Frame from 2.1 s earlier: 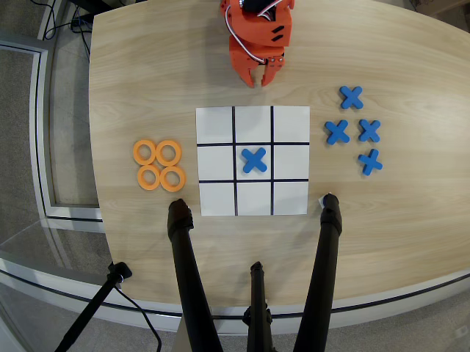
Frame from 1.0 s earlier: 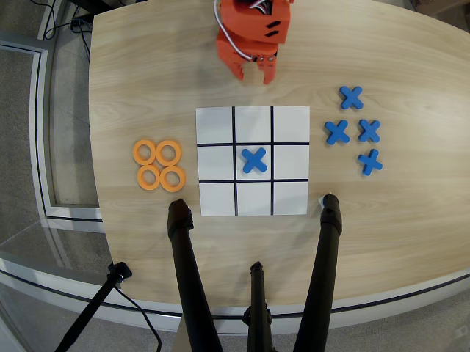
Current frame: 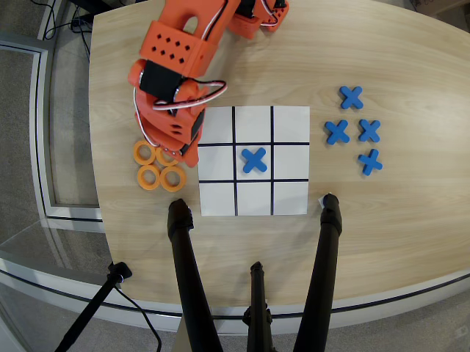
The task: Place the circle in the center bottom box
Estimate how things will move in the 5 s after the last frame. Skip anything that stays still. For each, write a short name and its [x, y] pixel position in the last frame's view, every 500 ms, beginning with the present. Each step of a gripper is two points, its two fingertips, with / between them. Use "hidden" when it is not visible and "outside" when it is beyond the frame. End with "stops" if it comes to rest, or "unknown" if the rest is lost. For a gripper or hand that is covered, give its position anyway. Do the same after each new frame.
orange ring: [169, 153] [169, 153] [169, 153] [169, 153] hidden hidden hidden hidden [260, 118] [257, 119] [254, 121]
gripper: [169, 149]/[190, 165] [166, 153]/[186, 168] [172, 148]/[191, 162] [174, 151]/[193, 164] [177, 148]/[196, 161] [178, 121]/[195, 132] [180, 114]/[182, 116] [181, 112]/[183, 114] [260, 117]/[264, 118] [266, 128]/[269, 128] [262, 120]/[265, 120]

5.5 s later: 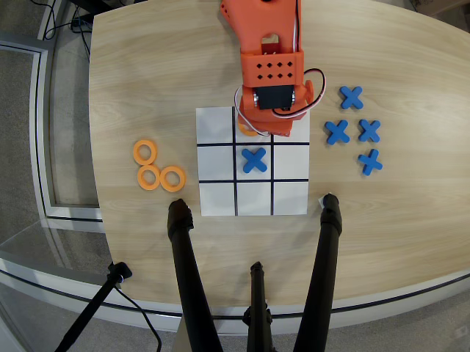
gripper: [261, 122]/[264, 123] [261, 122]/[267, 124] [257, 134]/[273, 139] [252, 109]/[272, 113] [260, 84]/[278, 83] [260, 86]/[277, 85] [250, 82]/[250, 82] [191, 44]/[191, 44] [188, 12]/[188, 12] stops

